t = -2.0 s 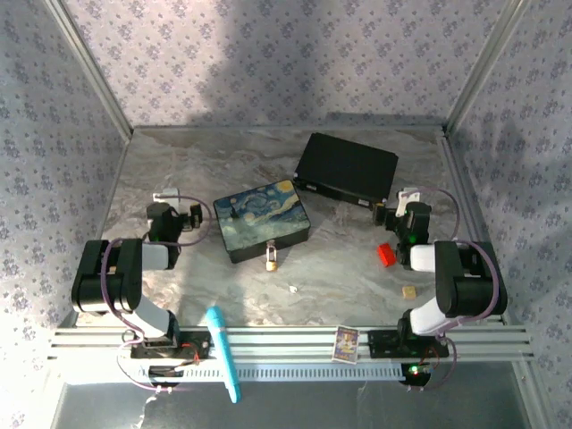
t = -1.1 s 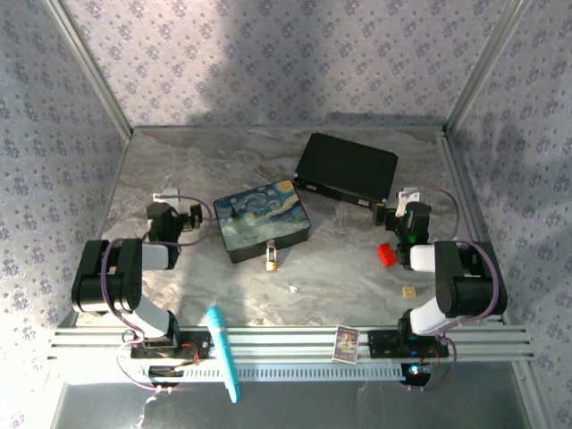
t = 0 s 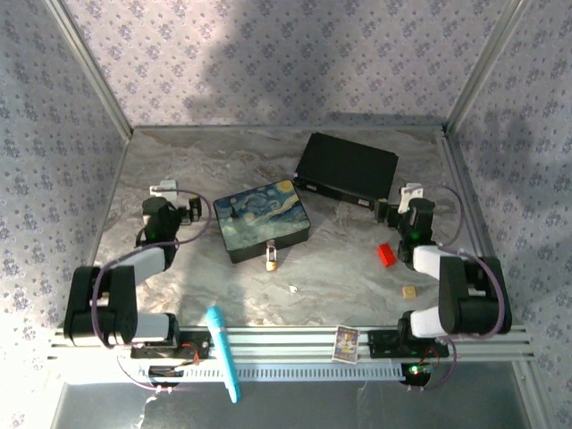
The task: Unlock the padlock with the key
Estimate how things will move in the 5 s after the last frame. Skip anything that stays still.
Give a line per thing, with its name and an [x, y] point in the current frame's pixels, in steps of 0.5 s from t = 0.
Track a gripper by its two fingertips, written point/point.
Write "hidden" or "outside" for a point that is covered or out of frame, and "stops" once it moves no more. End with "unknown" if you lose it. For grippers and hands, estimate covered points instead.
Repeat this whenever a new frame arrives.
small silver key: [293, 289] [293, 289] [293, 289] [293, 289] hidden hidden hidden hidden hidden [285, 273] [283, 268]
robot's left gripper: [161, 200]/[192, 198] [166, 205]/[191, 189] [217, 237]/[243, 226] [237, 267]/[264, 256] [243, 269]/[269, 258] [241, 269]/[268, 258] [253, 276]/[272, 264] [273, 272]/[286, 258] [282, 266]/[287, 257] [284, 264]/[284, 264] [282, 255]/[282, 255]
robot's right gripper: [383, 201]/[414, 203] [377, 192]/[406, 197] [318, 242]/[341, 237] [295, 282]/[311, 277] [292, 289]/[300, 286] [292, 290]/[294, 289] [294, 286]/[294, 286] [290, 281]/[290, 281] [286, 276]/[286, 276] [289, 276]/[289, 276] [289, 264]/[309, 257]

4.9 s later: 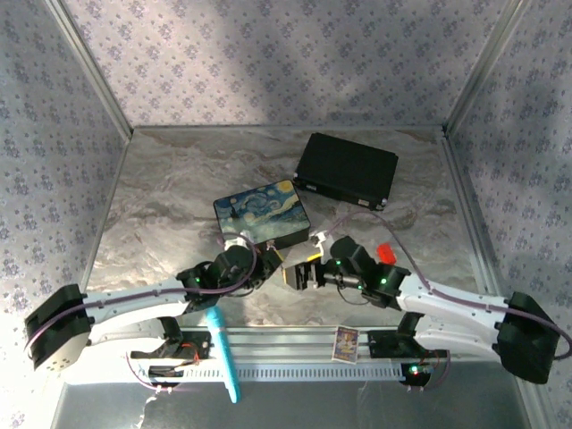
small silver key: [282, 270] [284, 258] [286, 255] [288, 253] [289, 253] [289, 253] [295, 256] [302, 259] [304, 261] stops
robot's left gripper: [282, 258]/[282, 258] [287, 238]/[287, 238] [287, 234]/[287, 234] [287, 234]/[287, 234] [291, 237]/[291, 237] [290, 236]/[290, 236] [282, 241]/[291, 235] [252, 250]/[274, 243] [257, 259]/[277, 257] [266, 262]/[278, 260] [271, 263]/[277, 262]
robot's right gripper: [285, 270]/[307, 261] [286, 253]/[292, 251] [289, 252]/[290, 251] [291, 253]/[293, 251] [289, 252]/[290, 252] [291, 252]/[292, 252] [295, 251]/[295, 251] [307, 258]/[307, 258] [308, 263]/[308, 263] [310, 265]/[310, 265] [309, 268]/[309, 268]

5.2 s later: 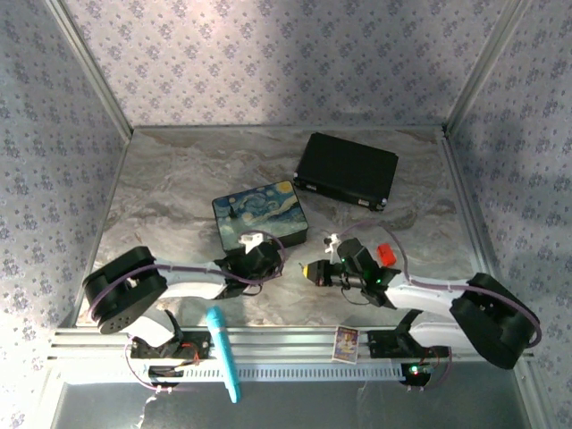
small silver key: [301, 265] [286, 270] [281, 267] [278, 263] [277, 261] [276, 260] [277, 259] [278, 259] [276, 258] [279, 255] [288, 259]
Starry Night tin box: [260, 221] [256, 221] [254, 217] [253, 214] [251, 214] [250, 214] [252, 214] [253, 214] [252, 213] [254, 214] [258, 215]
robot's left gripper: [273, 262]/[277, 261] [272, 261]/[274, 260] [271, 254]/[273, 253] [272, 252]/[274, 251] [271, 251]/[273, 249] [269, 248]/[271, 247] [269, 248]/[270, 246] [270, 248]/[271, 247] [269, 247]/[270, 245] [269, 248]/[270, 246] [273, 254]/[274, 252]
robot's right gripper: [305, 270]/[306, 270] [289, 274]/[289, 274] [282, 272]/[282, 272] [282, 265]/[282, 266] [281, 263]/[281, 263] [280, 260]/[280, 260] [281, 259]/[281, 259] [282, 259]/[282, 259] [280, 257]/[280, 257] [282, 254]/[282, 254] [286, 254]/[286, 254]

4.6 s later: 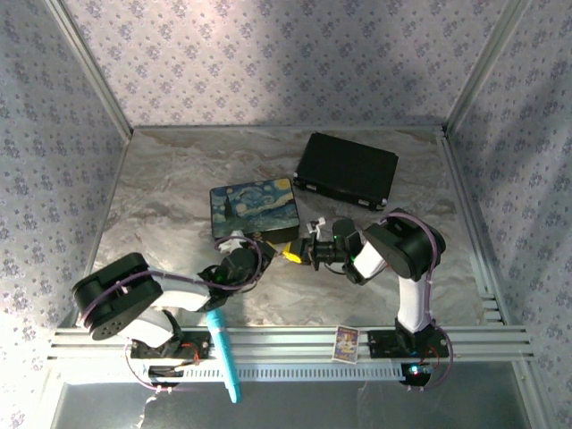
small silver key: [281, 255] [290, 260] [299, 266] [305, 269] [301, 256] [302, 251] [303, 247] [304, 244] [296, 244] [287, 250] [288, 257]
robot's left gripper: [272, 249]/[273, 247] [270, 256]/[272, 254] [276, 257]/[279, 254] [260, 272]/[271, 263] [286, 261]/[295, 260] [287, 258]/[295, 252] [302, 253]/[304, 247] [306, 248]/[306, 248] [297, 231]/[297, 231] [277, 265]/[277, 265] [282, 268]/[282, 268]
robot's right gripper: [283, 250]/[283, 251] [289, 258]/[289, 258] [302, 260]/[302, 260] [306, 264]/[306, 264] [302, 247]/[302, 247] [307, 247]/[307, 247] [307, 239]/[307, 239] [308, 238]/[308, 238] [323, 222]/[339, 232] [328, 239]/[354, 240] [305, 255]/[317, 248]

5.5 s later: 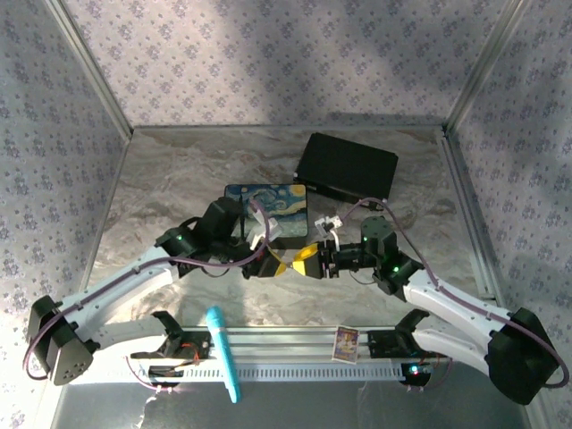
small silver key: [290, 265] [289, 264] [289, 264] [288, 263] [286, 261] [302, 253] [316, 250] [318, 253] [315, 255] [313, 257] [310, 260]
robot's left gripper: [285, 268]/[285, 268] [285, 269]/[285, 269] [285, 268]/[285, 268] [285, 267]/[285, 267] [278, 258]/[285, 267] [251, 238]/[271, 238] [251, 252]/[268, 248] [258, 256]/[274, 252] [258, 260]/[272, 256] [260, 262]/[273, 259] [266, 261]/[271, 259]
robot's right gripper: [294, 264]/[295, 259] [291, 266]/[292, 263] [289, 266]/[290, 265] [289, 264]/[289, 262] [290, 260]/[290, 260] [306, 248]/[306, 248] [326, 252]/[326, 253] [324, 256]/[324, 256] [323, 256]/[323, 256] [318, 260]/[318, 260] [315, 262]/[315, 262]

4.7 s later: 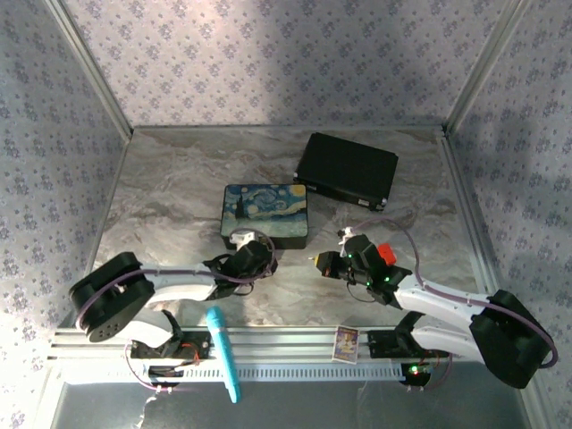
small silver key: [312, 258] [308, 261] [306, 261] [300, 262] [296, 260] [299, 261] [299, 263] [300, 263] [300, 265] [295, 267] [293, 265]
robot's left gripper: [264, 262]/[272, 259] [267, 261]/[271, 260] [268, 261]/[276, 259] [274, 258]/[276, 257] [280, 258]/[280, 258] [280, 258]/[280, 258] [275, 256]/[276, 255] [264, 259]/[276, 253] [266, 257]/[279, 253] [264, 262]/[273, 259] [261, 261]/[274, 258]
robot's right gripper: [317, 260]/[317, 260] [312, 262]/[312, 262] [310, 262]/[310, 262] [306, 262]/[306, 262] [301, 261]/[301, 261] [304, 260]/[304, 260] [305, 261]/[305, 261] [306, 263]/[306, 264] [306, 265]/[306, 265] [302, 268]/[302, 268] [299, 265]/[300, 265]

